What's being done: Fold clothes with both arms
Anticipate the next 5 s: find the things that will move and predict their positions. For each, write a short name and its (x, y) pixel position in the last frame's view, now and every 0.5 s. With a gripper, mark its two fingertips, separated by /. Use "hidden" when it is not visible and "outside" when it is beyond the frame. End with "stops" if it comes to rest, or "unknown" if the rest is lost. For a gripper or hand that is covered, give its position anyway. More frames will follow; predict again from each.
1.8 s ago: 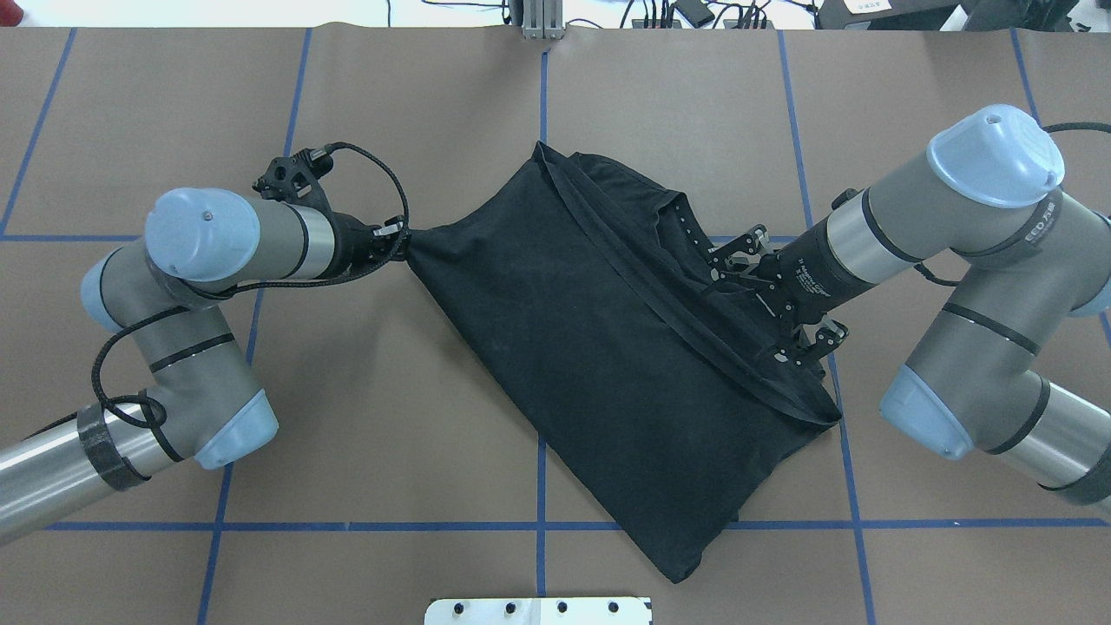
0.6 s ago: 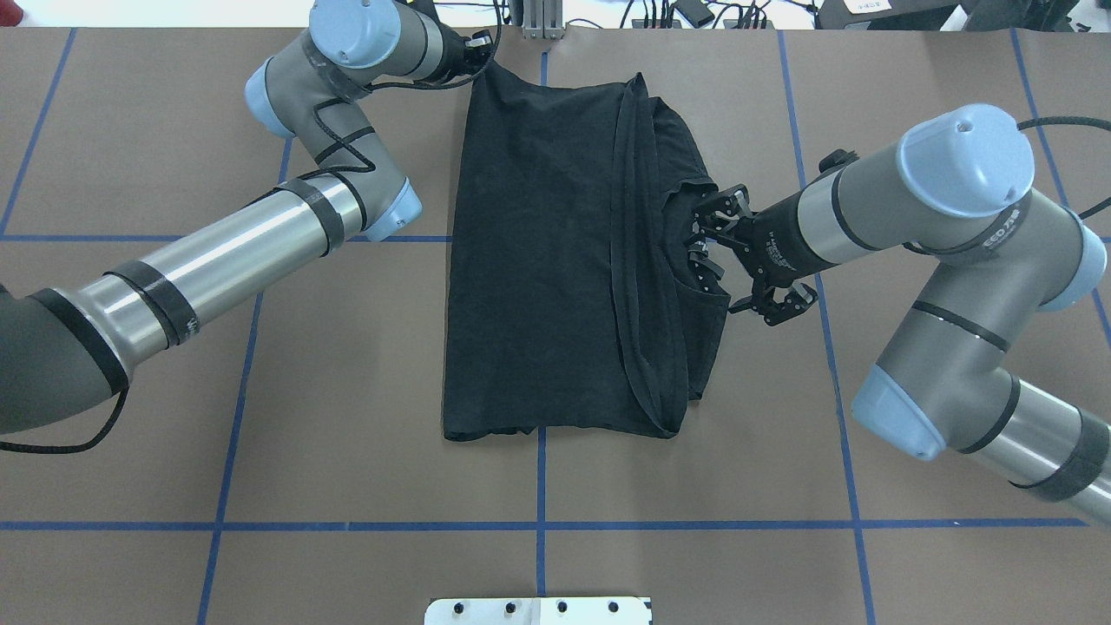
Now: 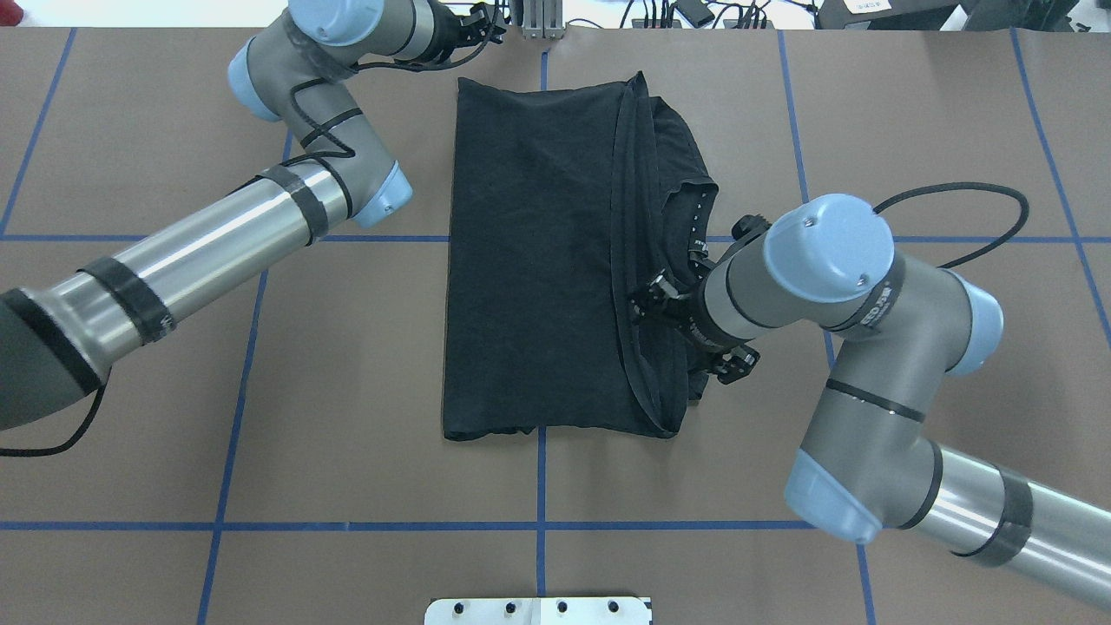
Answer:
black T-shirt: (575, 257) (575, 257) (575, 257) (575, 257) (575, 257) (580, 269) (586, 283) (590, 292) stops
robot's left gripper: (450, 62)/(493, 44) (388, 127)/(435, 107) (373, 139)/(421, 119) (364, 150)/(411, 129) (363, 154)/(410, 133) (364, 154)/(410, 133) (366, 156)/(412, 133) (369, 160)/(415, 137) stops
robot's right gripper: (642, 319)/(695, 365) (628, 384)/(673, 392) (640, 416)/(665, 408) (644, 434)/(664, 424) (648, 428)/(666, 417) (660, 419)/(660, 419) (695, 455)/(695, 455) (692, 464)/(698, 463) (661, 433)/(712, 450) (664, 388)/(713, 437) (674, 384)/(716, 433)

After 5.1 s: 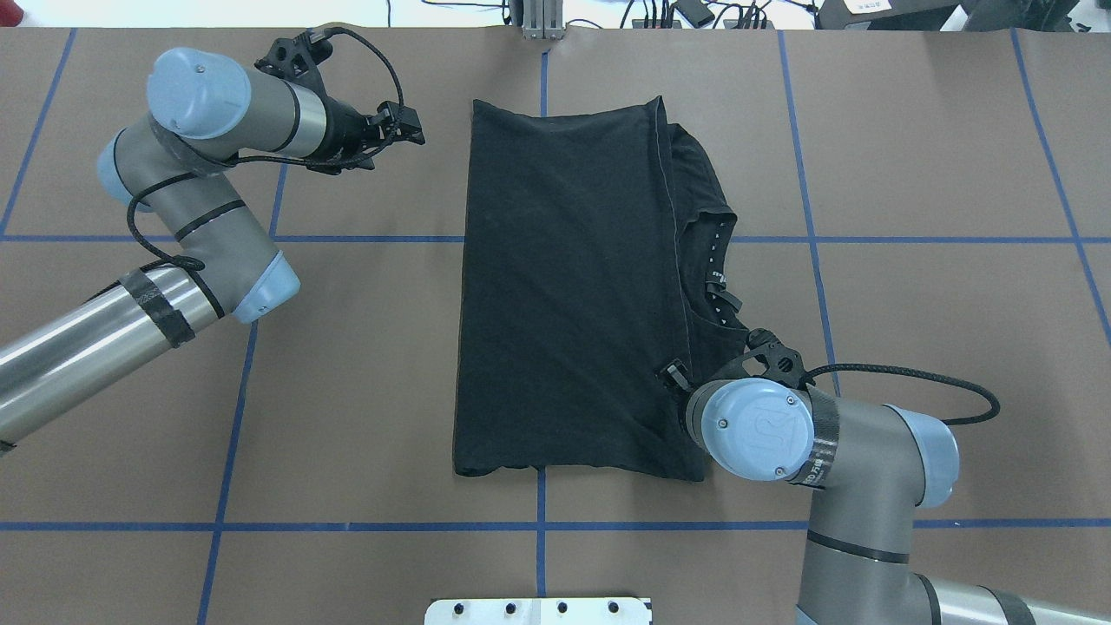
robot's left gripper: (373, 163)/(420, 140) (373, 162)/(420, 140) (375, 161)/(422, 137) (377, 162)/(424, 136) (387, 178)/(435, 149) (387, 235)/(432, 199) (409, 330)/(449, 285) (426, 422)/(466, 377) (443, 459)/(481, 420) (450, 474)/(484, 441) (466, 463)/(477, 452)
robot's right gripper: (674, 385)/(716, 433) (677, 387)/(718, 434) (680, 389)/(721, 436) (682, 392)/(721, 436) (687, 399)/(714, 431) (695, 414)/(697, 416) (698, 413)/(701, 416) stops

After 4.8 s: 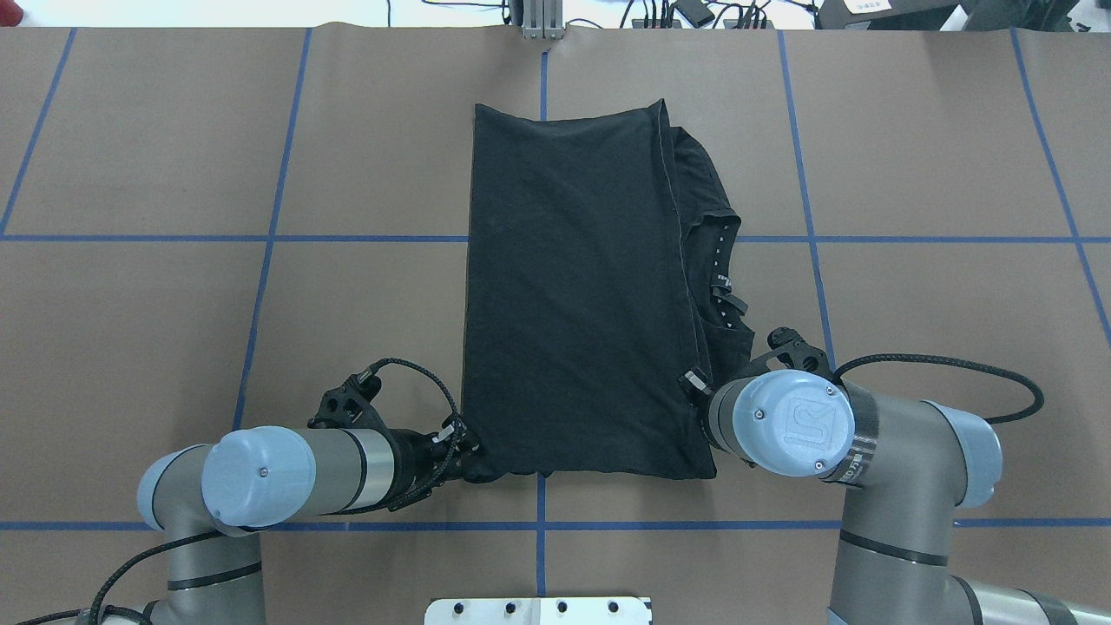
black T-shirt: (594, 295) (594, 296) (582, 316) (590, 345) (598, 362) (599, 309) (597, 285) stops
robot's left gripper: (458, 470)/(482, 446) (474, 456)/(474, 456) (435, 466)/(435, 466) (438, 491)/(438, 490) (450, 456)/(450, 455) (461, 282)/(461, 282) (457, 171)/(459, 169) (426, 140)/(465, 99) (430, 131)/(472, 88) (414, 110)/(445, 84) (360, 114)/(407, 74)
robot's right gripper: (707, 414)/(709, 417) (707, 414)/(709, 417) (702, 425)/(705, 428) (715, 464)/(718, 467) (733, 470)/(736, 474) (730, 363)/(732, 366) (690, 238)/(693, 241) (665, 153)/(698, 180) (631, 163)/(680, 202) (561, 258)/(614, 295) (543, 273)/(571, 291)

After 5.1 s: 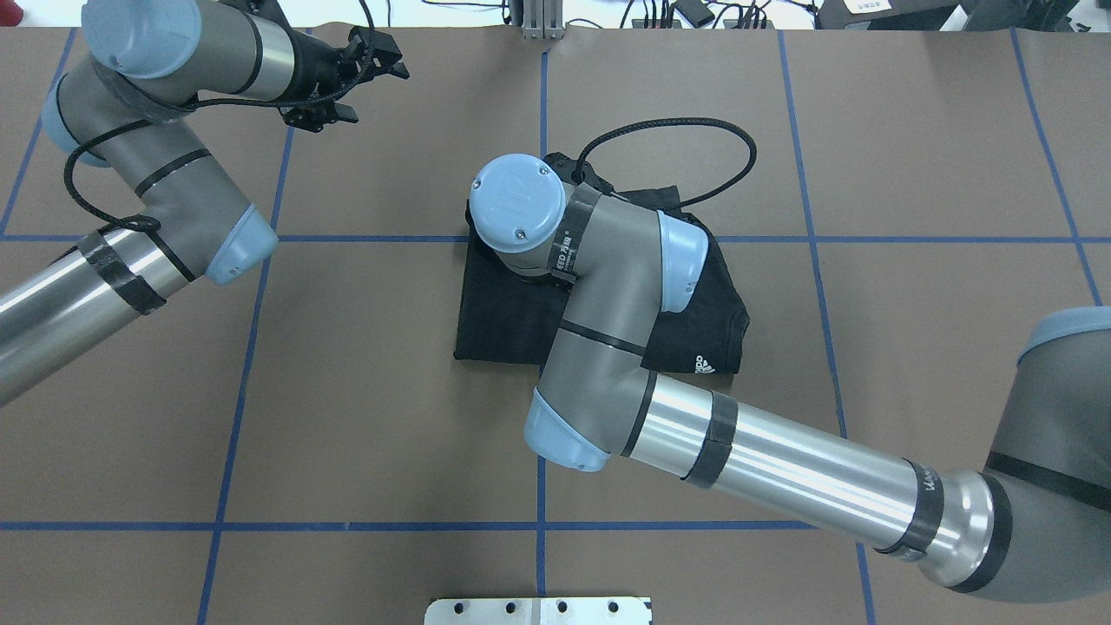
robot's left gripper: (356, 115)/(403, 75) (352, 117)/(399, 77) (352, 117)/(399, 77) (350, 117)/(398, 77) (342, 111)/(390, 71) (340, 110)/(387, 69) (334, 114)/(381, 72) (334, 112)/(382, 71) (322, 112)/(374, 78) (201, 135)/(258, 128) (2, 165)/(57, 182)
robot's right gripper: (541, 271)/(560, 282) (552, 239)/(552, 239) (546, 164)/(546, 164) (533, 165)/(533, 165) (510, 245)/(510, 245) (515, 220)/(515, 220) (503, 178)/(503, 178) (492, 126)/(492, 126) (536, 105)/(539, 107) (697, 129)/(740, 148) (939, 172)/(1013, 185)

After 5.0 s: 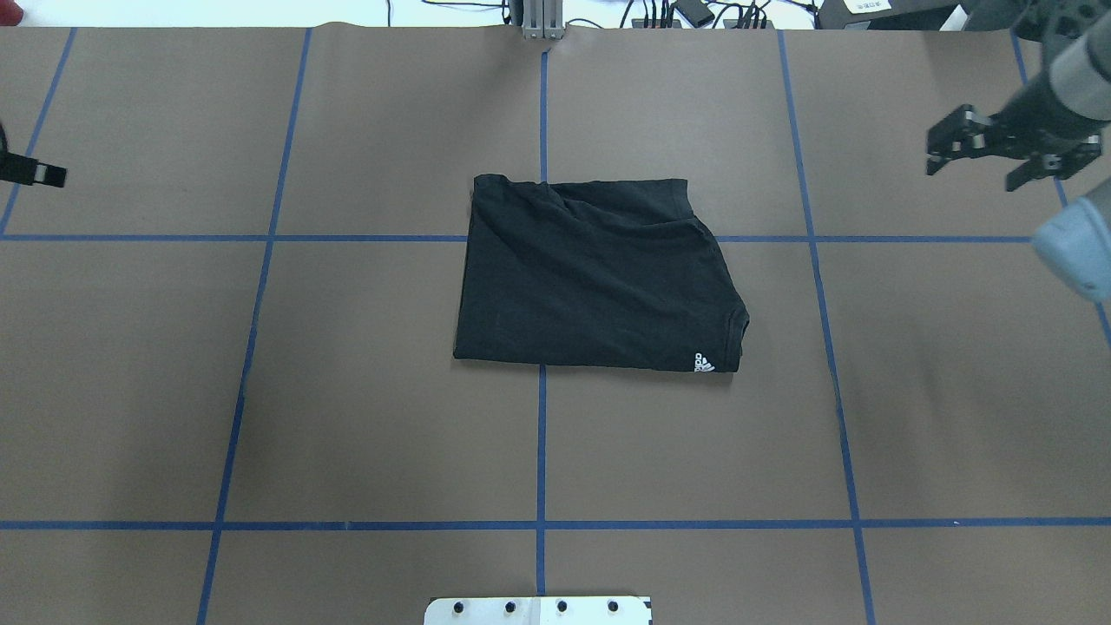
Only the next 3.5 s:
robot's left gripper: (10, 164)/(65, 180) outside outside outside outside outside outside outside
robot's right gripper: (928, 170)/(1001, 184) outside outside outside outside outside outside outside

